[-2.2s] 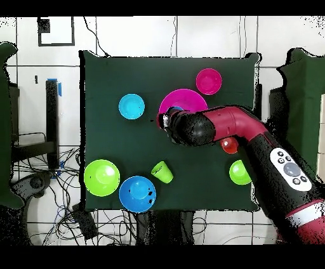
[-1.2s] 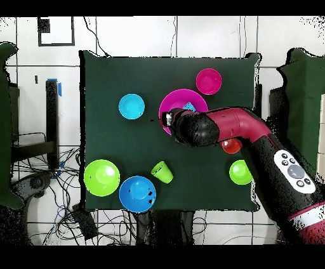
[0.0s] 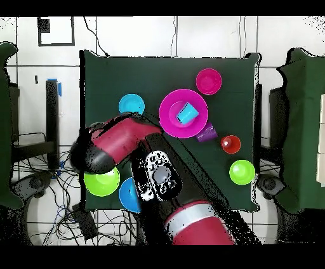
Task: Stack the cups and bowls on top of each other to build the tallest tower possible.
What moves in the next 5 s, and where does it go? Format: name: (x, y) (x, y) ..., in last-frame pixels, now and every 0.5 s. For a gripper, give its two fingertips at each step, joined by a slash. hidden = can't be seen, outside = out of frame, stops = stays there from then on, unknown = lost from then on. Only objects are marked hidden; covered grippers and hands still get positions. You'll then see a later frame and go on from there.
gripper: (98, 124)/(109, 120) (84, 123)/(95, 121) (110, 113)/(120, 115) (119, 113)/(129, 115) (111, 114)/(121, 114) (118, 108)/(128, 110) (124, 108)/(134, 110) (119, 109)/(129, 112) (118, 108)/(128, 111) (122, 104)/(131, 106) (123, 100)/(133, 103)

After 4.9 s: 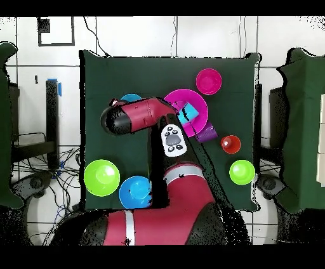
gripper: (123, 101)/(133, 104) (118, 97)/(128, 99) (120, 94)/(130, 95) (123, 93)/(133, 94) (124, 92)/(134, 93) (126, 96)/(136, 97) (123, 100)/(132, 102) (120, 102)/(130, 104) (118, 104)/(128, 106) (121, 106)/(123, 106) (122, 104)/(122, 104)

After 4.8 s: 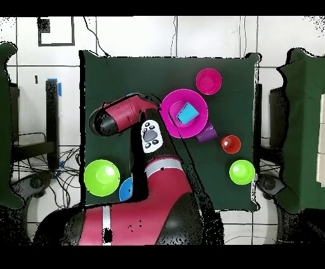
small light blue bowl: (133, 106) (133, 106) hidden hidden hidden (156, 118) (154, 118) (152, 118) hidden (161, 116) (168, 117)
gripper: (122, 104)/(122, 104) (122, 104)/(122, 104) (133, 107)/(133, 107) (145, 114)/(145, 114) (142, 116)/(142, 116) (146, 114)/(146, 114) (143, 114)/(143, 114) (141, 114)/(141, 114) (140, 116)/(140, 116) (143, 115)/(143, 115) (158, 115)/(158, 115)

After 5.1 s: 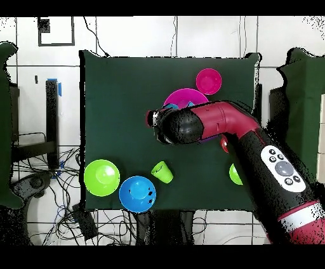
small light blue bowl: (170, 117) (169, 117) (169, 117) (171, 117) (176, 116) (178, 118) (177, 114) stops
gripper: (159, 115)/(159, 115) (158, 116)/(158, 116) (158, 116)/(158, 116) (160, 116)/(160, 116) (166, 115)/(166, 115) (168, 119)/(168, 119) (161, 120)/(171, 119) (160, 120)/(170, 119) (141, 123)/(151, 121) (93, 128)/(104, 125) (105, 124)/(115, 125)

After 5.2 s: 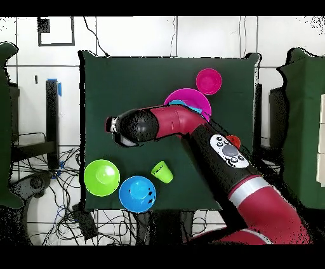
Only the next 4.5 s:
gripper: (113, 125)/(124, 126) (108, 126)/(119, 125) (87, 124)/(99, 121) (80, 125)/(92, 122) (94, 131)/(105, 129) (110, 134)/(121, 132) (103, 144)/(114, 141) (110, 140)/(119, 137) (127, 129)/(137, 127) (129, 124)/(138, 123)

